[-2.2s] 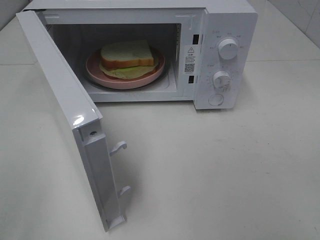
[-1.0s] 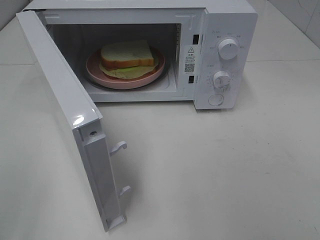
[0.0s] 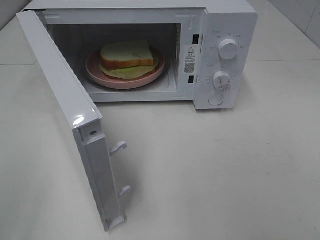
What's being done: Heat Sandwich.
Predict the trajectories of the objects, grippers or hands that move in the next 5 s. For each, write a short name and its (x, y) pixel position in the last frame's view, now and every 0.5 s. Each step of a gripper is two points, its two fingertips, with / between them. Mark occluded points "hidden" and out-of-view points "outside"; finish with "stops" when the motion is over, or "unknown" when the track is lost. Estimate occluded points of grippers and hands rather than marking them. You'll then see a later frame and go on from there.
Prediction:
white microwave door: (70, 118) (70, 118) (70, 118) (70, 118) (70, 118) (70, 118) (70, 118) (70, 118) (74, 116) (92, 103) (113, 80)
left gripper: outside outside outside outside outside outside outside outside (21, 77)/(24, 82) (65, 78)/(67, 82) (99, 64)/(102, 67)

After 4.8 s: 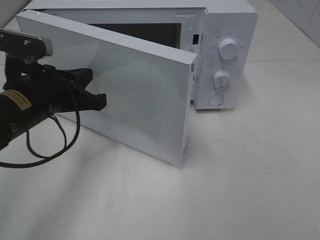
white microwave door: (110, 87) (117, 69) (116, 62) stops
left gripper: (89, 71)/(91, 75) (114, 52)/(118, 55) (147, 49)/(151, 51) (166, 47)/(170, 49) (167, 47)/(171, 49) (146, 55)/(150, 57) (136, 78)/(140, 81) (126, 101)/(129, 106) (118, 120)/(121, 125) outside outside

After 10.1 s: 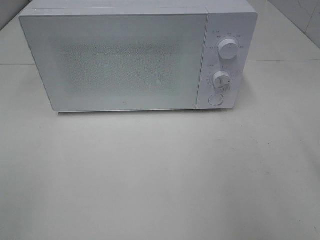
right gripper: outside outside (282, 62)/(285, 56) (256, 75)/(259, 71) (233, 90)/(237, 87) (223, 106)/(227, 104) (222, 105)/(226, 103) (216, 92)/(222, 90) (211, 85)/(230, 84) (206, 77)/(237, 79) (210, 78)/(234, 79)

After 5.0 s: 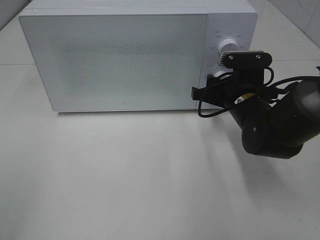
right gripper: (210, 78)/(234, 79) (213, 78)/(230, 79) (213, 77)/(230, 80) (215, 75)/(229, 83) (218, 72)/(226, 86) (221, 71)/(222, 88) (223, 71)/(220, 88) (224, 71)/(219, 88) (219, 66)/(214, 93) (215, 64)/(210, 97) (215, 72)/(216, 106)

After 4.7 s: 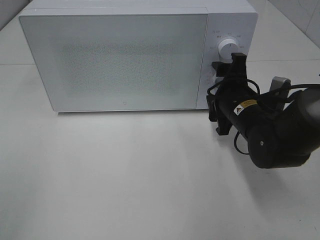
right gripper: (214, 65)/(210, 98) (216, 77)/(221, 110) (219, 88)/(232, 122) (216, 99)/(229, 120) (218, 111)/(219, 105) (257, 129)/(255, 122) outside outside outside outside outside

